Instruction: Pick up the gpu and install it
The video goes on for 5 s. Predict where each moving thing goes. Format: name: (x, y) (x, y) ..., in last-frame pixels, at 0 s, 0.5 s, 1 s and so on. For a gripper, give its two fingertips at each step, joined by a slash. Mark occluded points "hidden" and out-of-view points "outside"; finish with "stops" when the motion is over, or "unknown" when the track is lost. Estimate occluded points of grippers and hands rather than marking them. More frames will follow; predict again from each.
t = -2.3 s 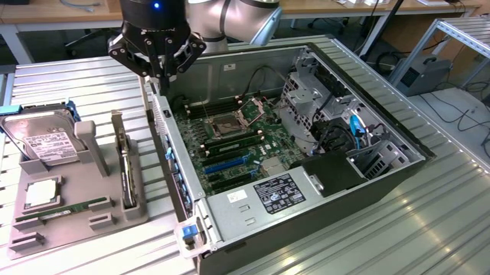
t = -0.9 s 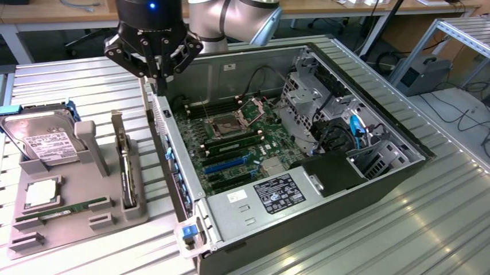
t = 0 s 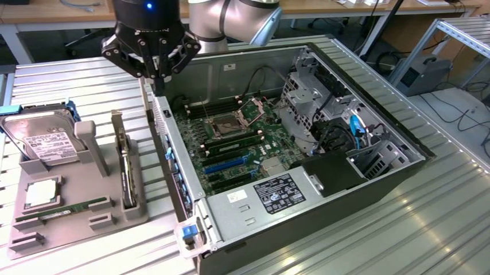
gripper: (161, 92)/(161, 92) (160, 93)/(159, 93) (157, 93)/(157, 93) (156, 93)/(156, 93) (155, 93)/(155, 94) (154, 94)/(154, 94) (153, 94)/(153, 94) (152, 94)/(152, 94) stops

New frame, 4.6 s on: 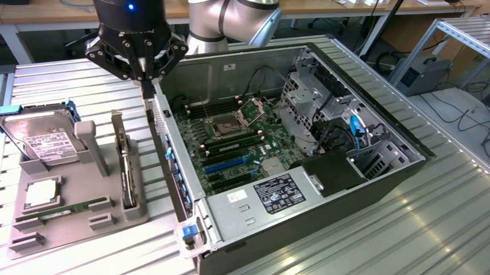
gripper: (150, 94)/(149, 94) (148, 95)/(147, 95) (147, 95)/(146, 95) (145, 95)/(145, 95) (144, 96)/(144, 96) (142, 96)/(142, 96) (140, 96)/(139, 96) (137, 97)/(137, 97) (134, 97)/(134, 97) (132, 98)/(131, 98) (129, 98)/(129, 98)

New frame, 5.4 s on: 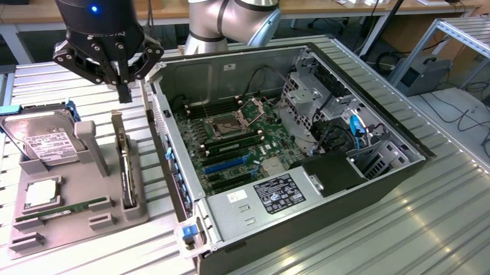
gripper: (127, 99)/(126, 99) (124, 99)/(124, 99) (123, 100)/(122, 100) (122, 100)/(121, 100) (122, 103)/(121, 103) (122, 107)/(122, 107) (122, 110)/(122, 110) (122, 113)/(122, 113) (121, 116)/(120, 116) (119, 119)/(119, 119) (117, 122)/(117, 122)

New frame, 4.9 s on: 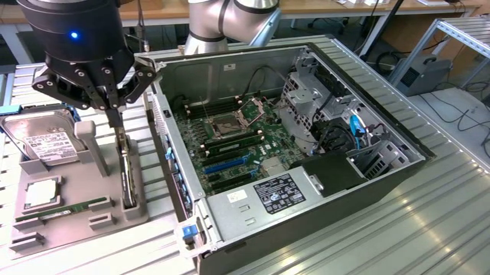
gripper: (118, 122)/(117, 122) (117, 127)/(116, 127) (116, 129)/(116, 130) (116, 129)/(116, 130) (116, 129)/(116, 130) (119, 129)/(113, 130) (126, 128)/(105, 131) (128, 127)/(103, 131) stops

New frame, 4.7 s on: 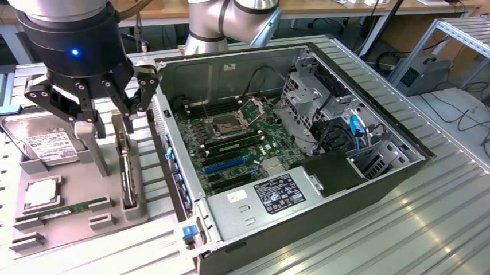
gripper: (129, 129)/(104, 133) (130, 131)/(105, 135) (130, 133)/(106, 137) (131, 135)/(107, 139) (132, 138)/(108, 142) (132, 140)/(109, 144) (133, 142)/(110, 146) (134, 144)/(111, 148) stops

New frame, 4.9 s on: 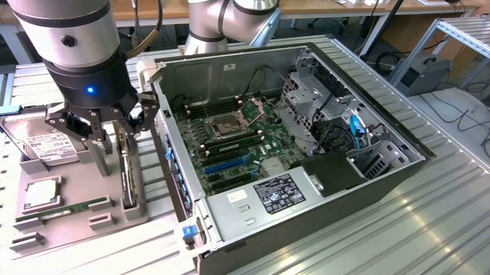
gripper: (133, 146)/(112, 150) (134, 149)/(113, 153) (135, 152)/(114, 156) (136, 153)/(115, 157) (135, 153)/(115, 157) (133, 154)/(113, 158) (134, 157)/(114, 161) (135, 159)/(115, 163) stops

